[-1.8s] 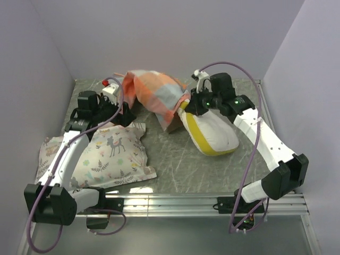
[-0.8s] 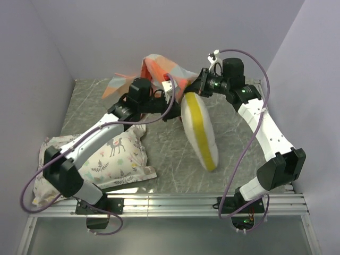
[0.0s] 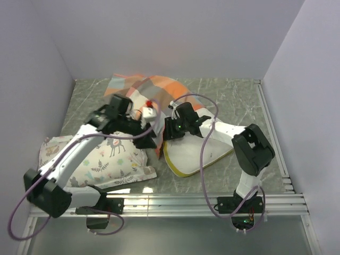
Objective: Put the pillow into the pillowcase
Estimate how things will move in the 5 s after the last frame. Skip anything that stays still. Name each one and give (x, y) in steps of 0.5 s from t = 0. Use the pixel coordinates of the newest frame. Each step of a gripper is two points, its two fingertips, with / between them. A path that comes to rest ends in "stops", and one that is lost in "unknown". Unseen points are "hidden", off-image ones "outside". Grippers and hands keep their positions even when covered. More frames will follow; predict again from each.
white pillow with yellow band: (178, 133) (181, 133) (179, 134) (174, 138) (170, 139) (171, 138) (171, 135) (171, 134) (169, 128) (167, 123) (167, 123)
orange and grey checked pillowcase: (151, 104) (151, 106) (150, 107) (151, 110) (147, 112) (145, 110) (145, 109) (145, 109) (156, 110) (158, 107) (160, 106)
robot's left gripper: (156, 137)/(157, 147) (160, 112)/(170, 123) (172, 111)/(178, 119) (196, 135)/(196, 135) (185, 110)/(190, 122) (195, 109)/(203, 121) (197, 105)/(202, 112) (200, 109)/(200, 109) (224, 115)/(224, 115) (199, 111)/(206, 120) (164, 120)/(171, 133)
robot's right gripper: (162, 139)/(168, 138) (198, 129)/(209, 126) (221, 145)/(231, 147) (212, 141)/(212, 142) (209, 146)/(210, 146) (208, 140)/(221, 146) (209, 145)/(215, 149) (209, 144)/(213, 147) (204, 132)/(206, 135) (204, 133)/(209, 137) (196, 143)/(206, 150)

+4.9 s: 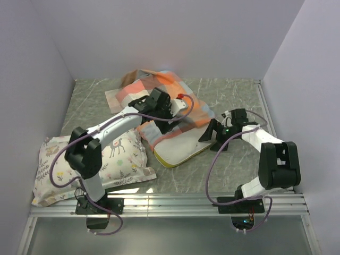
white pillow with yellow band: (167, 123) (165, 121) (162, 121) (165, 122) (166, 122) (167, 122) (162, 107) (162, 108) (163, 109) (169, 110) (174, 106)
orange and grey checked pillowcase: (160, 106) (159, 106) (151, 111) (157, 112) (158, 113) (157, 112) (143, 99) (148, 100) (148, 101) (151, 103) (155, 99)
robot's left gripper: (164, 117)/(171, 130) (174, 134)/(174, 134) (182, 153)/(182, 154) (160, 113)/(164, 126) (137, 128)/(146, 136) (127, 127)/(137, 133) (133, 120)/(143, 128) (148, 108)/(158, 115) (160, 114)/(160, 114) (193, 100)/(193, 100) (205, 91)/(205, 91)
robot's right gripper: (199, 141)/(209, 149) (191, 144)/(192, 145) (189, 136)/(189, 136) (202, 137)/(211, 136) (183, 158)/(189, 140) (173, 160)/(172, 157) (168, 114)/(168, 114) (167, 105)/(167, 105) (168, 104)/(168, 104) (194, 93)/(194, 93) (194, 98)/(194, 98)

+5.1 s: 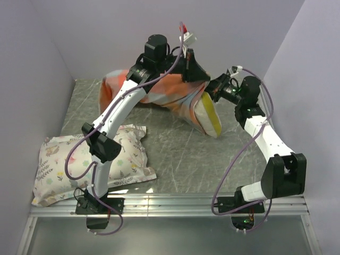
white pillow with yellow band: (175, 101) (180, 113) (195, 118) (196, 118) (195, 119) (191, 116) (192, 120) (192, 121) (192, 121) (192, 121) (186, 123)
orange and grey checked pillowcase: (157, 95) (169, 104) (190, 106) (190, 106) (189, 105) (184, 102) (186, 102) (186, 103) (186, 103) (186, 103) (180, 106)
robot's left gripper: (211, 78)/(211, 78) (218, 115)/(218, 115) (220, 97)/(226, 106) (187, 116)/(190, 128) (186, 138)/(186, 142) (193, 136)/(194, 137) (193, 126)/(197, 135) (190, 123)/(193, 135) (189, 130)/(191, 139) (195, 119)/(197, 135) (198, 130)/(198, 130)
robot's right gripper: (195, 87)/(195, 87) (211, 121)/(211, 121) (231, 132)/(231, 132) (244, 132)/(253, 143) (224, 144)/(231, 150) (215, 120)/(220, 126) (214, 140)/(220, 152) (214, 142)/(218, 149) (214, 142)/(216, 146) (214, 142)/(216, 146) (212, 140)/(214, 144)

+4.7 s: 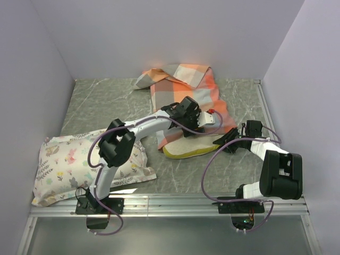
white pillow with yellow band: (192, 121) (180, 125) (171, 126) (174, 126) (175, 126) (179, 128) (184, 127) (191, 99) (197, 96) (198, 107) (207, 122)
orange and grey checked pillowcase: (186, 103) (175, 110) (167, 114) (168, 113) (169, 113) (173, 114) (180, 113) (188, 96) (197, 100) (199, 110) (200, 119)
robot's left gripper: (193, 123)/(194, 134) (205, 141)/(205, 141) (184, 145)/(183, 151) (161, 139)/(161, 151) (144, 150)/(147, 161) (150, 156)/(153, 166) (152, 159)/(152, 160) (150, 87)/(150, 87) (151, 68)/(151, 68) (150, 108)/(150, 108) (133, 111)/(136, 116)
robot's right gripper: (214, 142)/(216, 146) (209, 134)/(210, 137) (210, 136)/(215, 140) (225, 127)/(236, 123) (212, 125)/(216, 120) (225, 122)/(225, 122) (226, 132)/(226, 132) (246, 88)/(246, 88) (265, 51)/(265, 51) (257, 77)/(257, 77) (256, 84)/(256, 84)

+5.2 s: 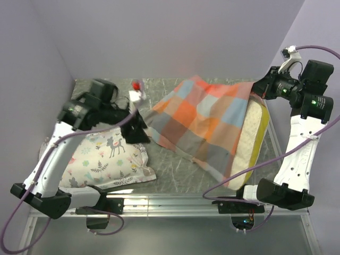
white pillow with yellow band: (215, 133) (214, 132) (210, 121) (198, 115) (198, 116) (197, 115) (197, 109) (202, 96) (203, 110) (202, 94) (201, 103)
orange and grey checked pillowcase: (202, 125) (201, 124) (205, 109) (198, 103) (198, 103) (198, 102) (198, 98) (202, 97) (203, 105) (203, 79) (203, 86)
robot's left gripper: (147, 128)/(150, 141) (160, 139)/(166, 147) (162, 100)/(170, 104) (139, 124)/(146, 136) (147, 135)/(153, 146) (153, 137)/(155, 140) (152, 117)/(152, 117) (140, 53)/(140, 53) (130, 34)/(130, 34) (106, 8)/(106, 8) (91, 1)/(91, 1)
robot's right gripper: (250, 86)/(250, 86) (250, 98)/(250, 98) (243, 125)/(243, 125) (233, 136)/(233, 136) (230, 138)/(230, 138) (230, 138)/(230, 138) (238, 122)/(238, 122) (267, 71)/(267, 71) (285, 51)/(285, 51) (307, 26)/(307, 26) (306, 30)/(306, 30)

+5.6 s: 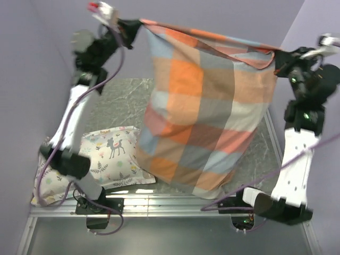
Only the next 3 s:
white pillow with yellow band: (199, 125) (196, 132) (196, 133) (196, 135) (208, 138) (205, 139) (205, 139)
orange and grey checked pillowcase: (203, 109) (198, 129) (197, 130) (198, 133) (212, 137) (207, 139) (207, 139)
robot's left gripper: (141, 21)/(141, 21) (135, 60)/(151, 65) (146, 104)/(159, 109) (160, 137)/(167, 138) (160, 93)/(172, 96) (129, 81)/(145, 85) (123, 107)/(139, 109)
robot's right gripper: (278, 50)/(278, 50) (276, 53)/(300, 55) (225, 125)/(234, 121) (211, 153)/(216, 149) (182, 154)/(188, 148) (213, 124)/(227, 120) (224, 130)/(239, 130)

